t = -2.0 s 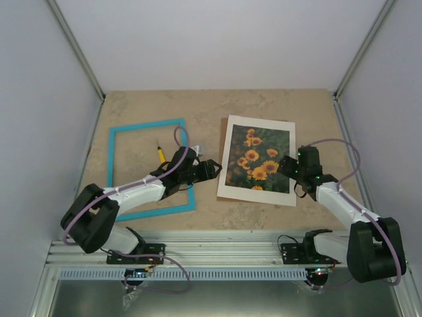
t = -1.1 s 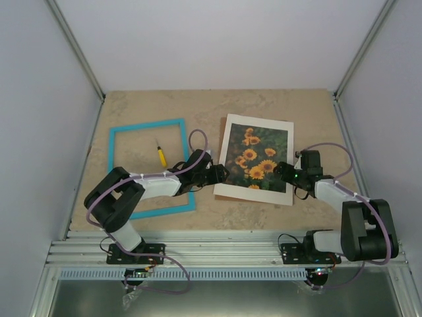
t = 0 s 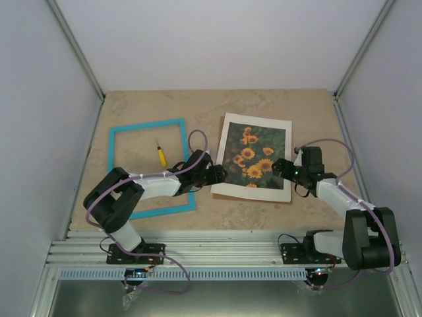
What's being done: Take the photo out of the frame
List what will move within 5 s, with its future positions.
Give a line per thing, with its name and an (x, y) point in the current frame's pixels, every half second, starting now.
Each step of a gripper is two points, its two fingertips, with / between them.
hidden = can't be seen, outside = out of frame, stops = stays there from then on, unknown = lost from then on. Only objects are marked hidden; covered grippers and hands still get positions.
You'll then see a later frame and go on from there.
white mat border: (255, 156) (254, 157) (254, 157) (254, 157) (254, 156) (256, 156) (258, 156) (258, 156) (258, 156) (260, 156) (264, 155)
robot's left gripper: (212, 176)/(227, 173) (209, 176)/(224, 173) (210, 177)/(225, 175) (211, 177)/(226, 175) (213, 177)/(227, 174) (217, 175)/(230, 172) (226, 171)/(239, 169) (216, 172)/(231, 170) (218, 174)/(232, 172) (222, 174)/(237, 173) (230, 176)/(245, 175)
robot's right gripper: (272, 165)/(291, 172) (272, 165)/(292, 171) (273, 171)/(293, 177) (271, 174)/(290, 179) (269, 174)/(289, 179) (270, 172)/(291, 177) (270, 168)/(292, 172) (263, 170)/(285, 172) stops

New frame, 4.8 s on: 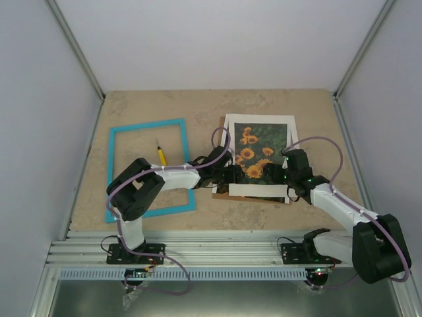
sunflower photo: (255, 157) (255, 157) (255, 157) (255, 157) (255, 157) (255, 157) (256, 157) (258, 156) (261, 155) (264, 155) (264, 155)
robot's left gripper: (230, 176)/(244, 175) (216, 170)/(231, 168) (206, 170)/(220, 166) (211, 169)/(225, 165) (215, 164)/(229, 161) (216, 163)/(230, 161) (218, 163)/(231, 161) (220, 160)/(232, 158) (222, 162)/(233, 158) (227, 157)/(235, 154) (228, 160)/(235, 155)
robot's right gripper: (264, 168)/(286, 170) (263, 166)/(285, 167) (261, 168)/(282, 167) (258, 167)/(278, 165) (257, 167)/(277, 165) (256, 168)/(277, 166) stops

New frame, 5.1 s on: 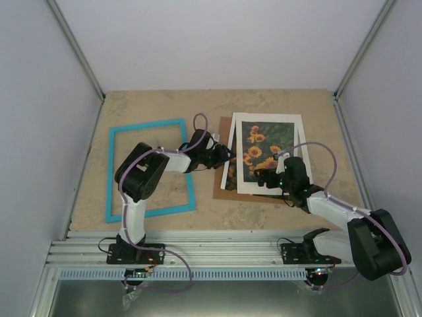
sunflower photo: (264, 155) (264, 155) (261, 156) (250, 160) (234, 162) (218, 160) (197, 150) (183, 134) (207, 137) (237, 149) (243, 153)
white mat border: (271, 153) (271, 153) (268, 154) (259, 158) (254, 160) stops
robot's left gripper: (229, 160)/(235, 155) (233, 157)/(237, 153) (232, 158)/(232, 158) (220, 163)/(220, 163) (206, 167)/(206, 167) (190, 164)/(190, 164) (176, 150)/(176, 150) (170, 127)/(170, 127) (212, 116)/(212, 116) (222, 139)/(222, 139) (221, 153)/(221, 153)
robot's right gripper: (255, 171)/(275, 169) (255, 171)/(275, 169) (254, 172)/(274, 170) (254, 172)/(274, 170) (254, 171)/(274, 168) (254, 169)/(275, 166) (254, 169)/(275, 166) (255, 168)/(276, 165) (264, 162)/(287, 162) (281, 160)/(305, 163) (279, 163)/(302, 166)

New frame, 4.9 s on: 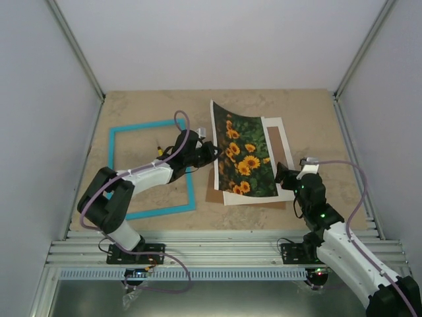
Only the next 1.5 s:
robot's left gripper: (221, 151)/(221, 151) (217, 161)/(219, 160) (192, 153)/(205, 148) (134, 151)/(152, 142)
robot's right gripper: (279, 163)/(302, 166) (278, 163)/(301, 166) (277, 160)/(300, 162) (286, 153)/(311, 155)

